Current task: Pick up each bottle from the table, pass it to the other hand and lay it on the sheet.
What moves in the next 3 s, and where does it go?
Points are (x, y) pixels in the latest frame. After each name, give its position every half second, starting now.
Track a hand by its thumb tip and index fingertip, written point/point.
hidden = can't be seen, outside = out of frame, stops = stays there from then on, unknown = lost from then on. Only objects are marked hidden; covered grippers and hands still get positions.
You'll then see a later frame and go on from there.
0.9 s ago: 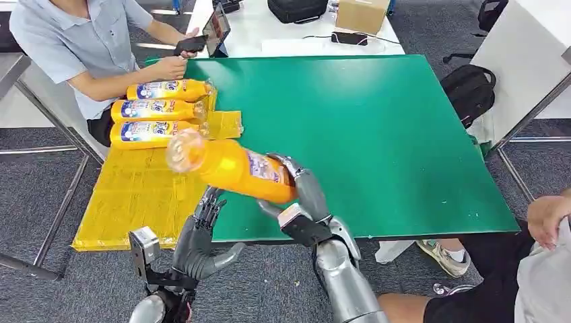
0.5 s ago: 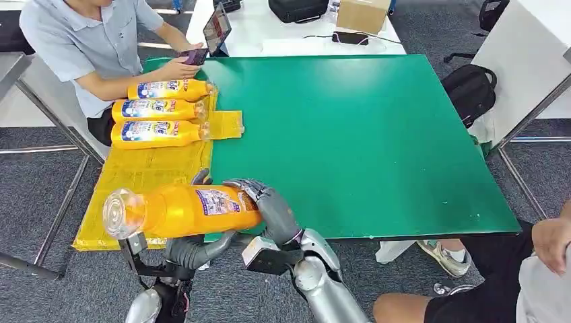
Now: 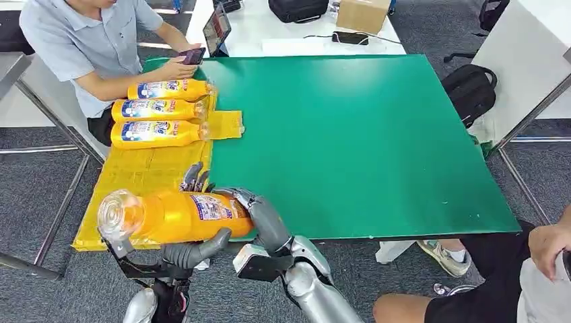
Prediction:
orange drink bottle: (178, 217) (182, 206) (186, 192) (180, 158) (176, 164) (175, 182) (178, 184)
left robot hand: (227, 231)/(201, 164) (222, 220)/(199, 171) (216, 202)/(196, 173) (198, 179)/(177, 150) (188, 184)/(174, 153) (185, 199)/(178, 165) (199, 197)/(190, 157)
right robot hand: (227, 239)/(211, 190) (219, 250)/(218, 187) (215, 261)/(214, 188) (210, 285)/(201, 210) (205, 303)/(188, 228) (201, 312)/(181, 237) (198, 317)/(177, 242)
left hand of person in light blue shirt: (185, 57)/(198, 67) (184, 60)/(197, 68) (184, 62)/(195, 68) (167, 58)/(173, 61) (160, 58)/(164, 60) stops
right hand of person in light blue shirt: (201, 44)/(203, 51) (195, 35)/(200, 43) (185, 13)/(193, 22) (191, 11)/(199, 13) (198, 13)/(208, 11) (197, 22)/(204, 15) (190, 32)/(196, 27)
left hand of person in white shirt: (558, 256)/(553, 279) (564, 249)/(562, 271) (569, 241)/(568, 262) (490, 251)/(467, 262) (441, 265)/(413, 271) (442, 257)/(415, 265) (489, 257)/(455, 258)

